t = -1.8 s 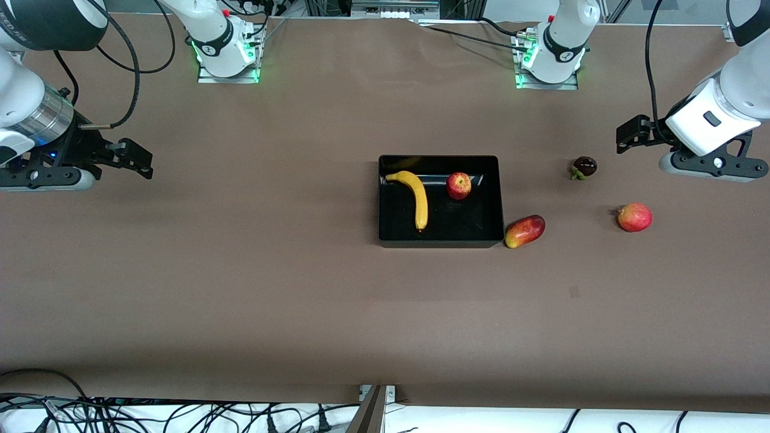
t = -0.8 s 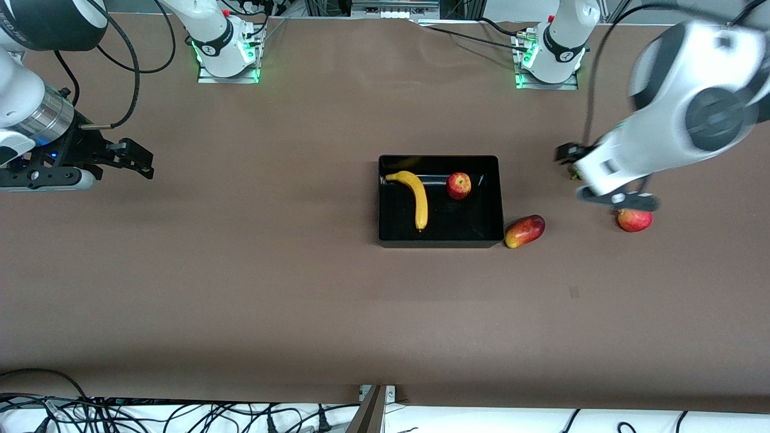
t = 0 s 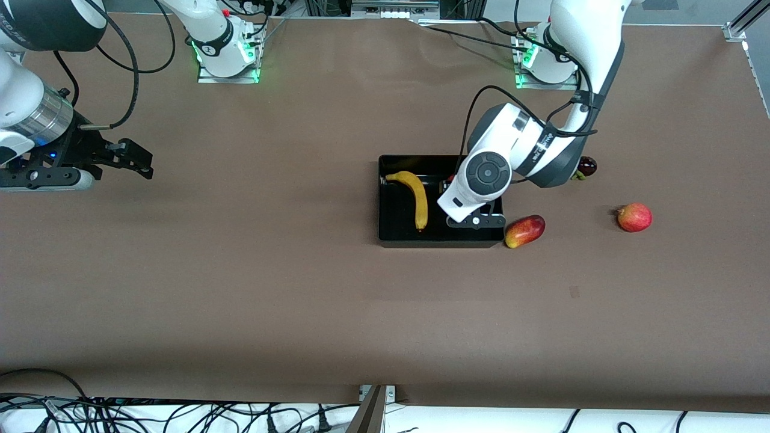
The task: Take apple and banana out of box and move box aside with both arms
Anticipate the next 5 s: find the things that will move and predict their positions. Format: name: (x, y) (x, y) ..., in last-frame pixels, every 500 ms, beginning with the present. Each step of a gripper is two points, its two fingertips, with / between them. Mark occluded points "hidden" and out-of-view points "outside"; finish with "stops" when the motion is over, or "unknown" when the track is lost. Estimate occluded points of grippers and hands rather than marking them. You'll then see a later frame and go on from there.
red apple: (458, 185) hidden hidden hidden (545, 176) (543, 178) (540, 178) hidden hidden hidden (539, 177)
robot's left gripper: (452, 189)/(486, 189) (445, 189)/(476, 187) (446, 187)/(468, 185) (463, 181)/(486, 178) (513, 177)/(538, 173) (541, 183)/(564, 183) (527, 177)/(550, 177) (523, 177)/(557, 178) (466, 180)/(500, 190) (413, 194)/(443, 208) (401, 188)/(426, 204)

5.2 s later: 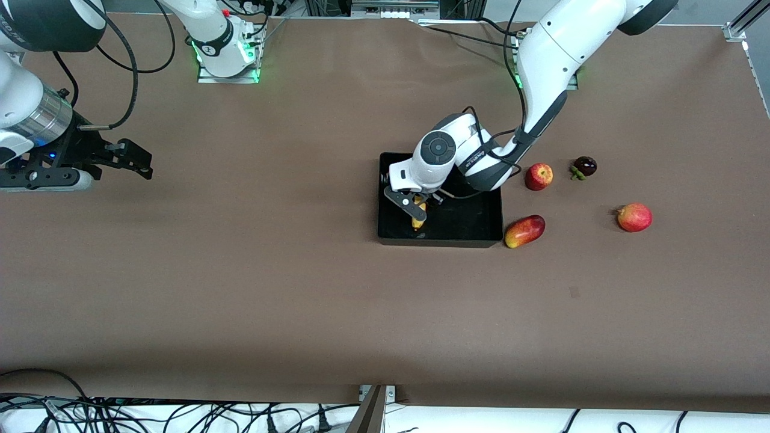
yellow banana: (415, 196) (415, 191) (429, 185) (496, 192) (541, 203) (564, 216) (575, 223) stops
black box: (440, 200) (438, 196) (438, 196) (438, 196) (438, 196) (438, 196) (438, 196) (438, 196) (438, 196) (432, 202) (372, 211)
robot's left gripper: (406, 189)/(426, 204) (416, 202)/(426, 209) (428, 197)/(440, 203) (484, 192)/(497, 195) (562, 216)/(575, 220) (576, 228)/(587, 232) (580, 229)/(605, 239) (617, 224)/(659, 238) (636, 191)/(684, 202) (642, 164)/(691, 167) (616, 162)/(663, 165)
robot's right gripper: (102, 176)/(148, 175) (101, 176)/(148, 175) (102, 177)/(149, 176) (114, 185)/(160, 184) (158, 184)/(203, 177) (238, 194)/(278, 187) (321, 205)/(356, 205) (357, 192)/(389, 197) (372, 189)/(387, 191) (376, 193)/(377, 193) (302, 220)/(304, 220)

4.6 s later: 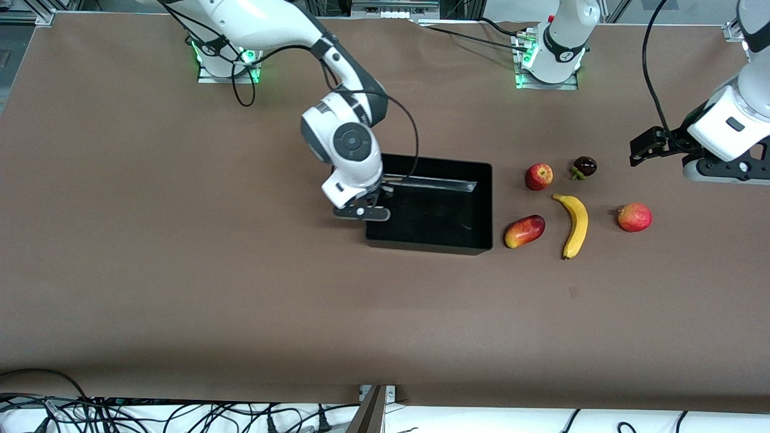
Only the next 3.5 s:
black box: (430, 204) (350, 213) (270, 222) (233, 223) stops
robot's left gripper: (634, 162)/(682, 165) (617, 162)/(664, 165) stops
robot's right gripper: (369, 198)/(371, 198) (268, 228)/(270, 228) (198, 233)/(200, 233) (167, 228)/(169, 228) (172, 222)/(173, 222) (153, 228)/(173, 226) (117, 217)/(156, 209) (101, 158)/(146, 152)

